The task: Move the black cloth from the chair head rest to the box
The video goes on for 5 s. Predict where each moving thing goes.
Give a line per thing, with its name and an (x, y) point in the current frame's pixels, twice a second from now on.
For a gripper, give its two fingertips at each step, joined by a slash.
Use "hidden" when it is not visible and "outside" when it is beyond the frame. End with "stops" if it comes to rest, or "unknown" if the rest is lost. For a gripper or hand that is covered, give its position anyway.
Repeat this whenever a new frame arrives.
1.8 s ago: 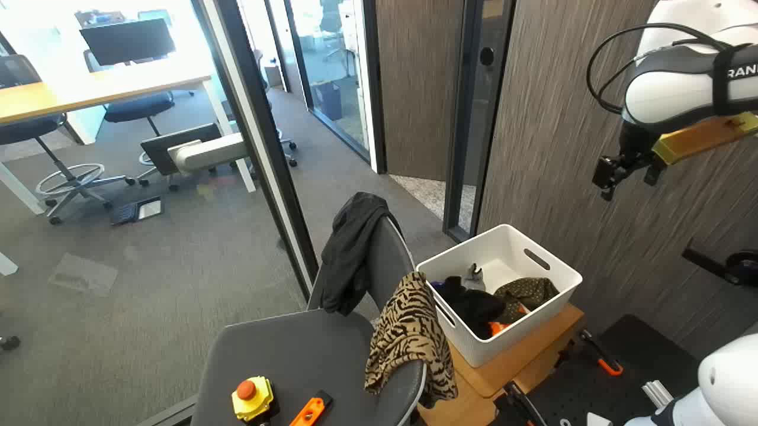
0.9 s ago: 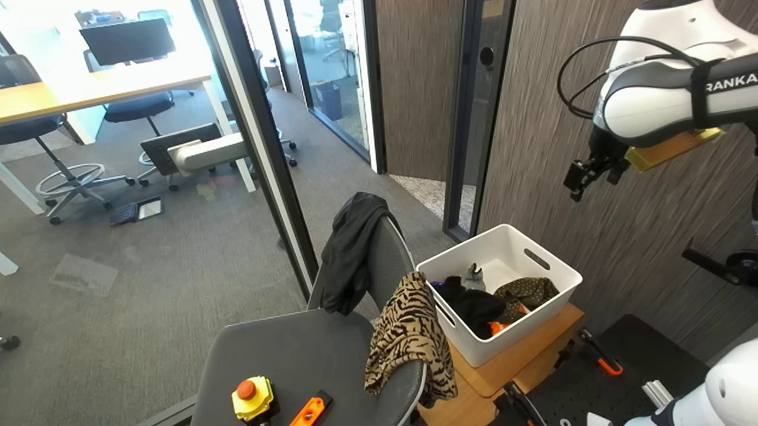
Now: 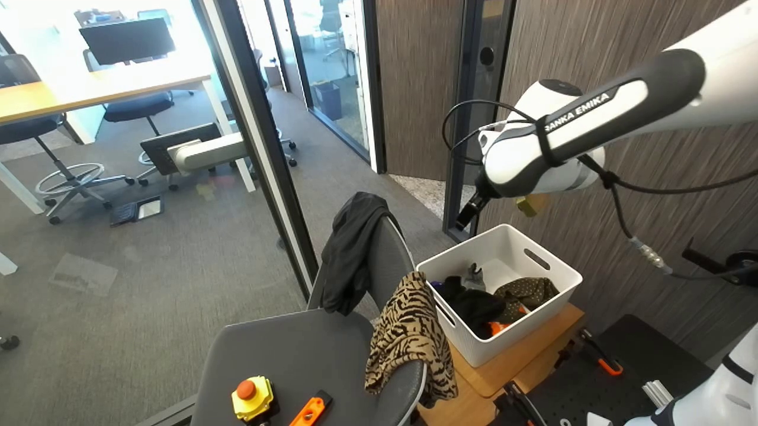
black cloth: (353, 248) (353, 248) (353, 248) (353, 248) (353, 248) (353, 248) (354, 247) (360, 238) (372, 220) (418, 172) (461, 162)
gripper: (475, 209)/(460, 228) (420, 205)/(413, 227) (402, 207)/(408, 231) (390, 229)/(407, 251) (374, 239)/(398, 257) (371, 248)/(386, 258) (379, 249)/(380, 250) (391, 228)/(392, 228) (412, 176)/(413, 176) (473, 127)/(474, 128) (519, 118)/(519, 119)

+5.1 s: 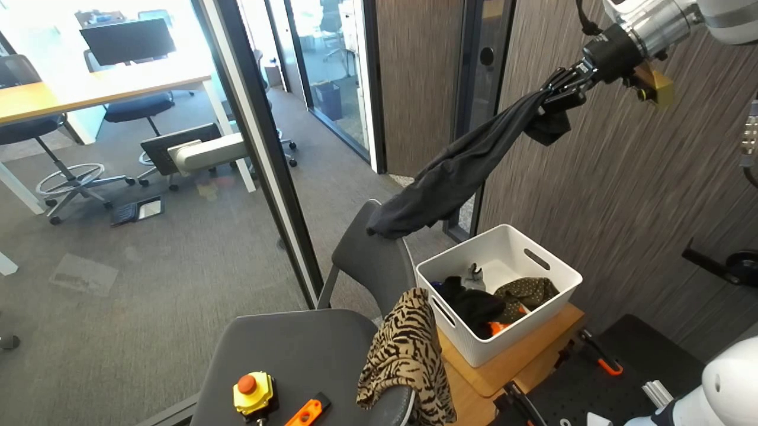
black cloth: (467, 161) (541, 208) (511, 258) (497, 275) (491, 279) (489, 279) stops
gripper: (523, 120)/(523, 121) (535, 157)/(535, 158) (519, 216)/(518, 217) (507, 245)/(507, 246) (497, 254)/(496, 255) (490, 255)/(490, 256) (493, 254)/(488, 258) (501, 242)/(486, 253) (532, 220)/(510, 236) (563, 204)/(541, 225) (585, 196)/(557, 216)

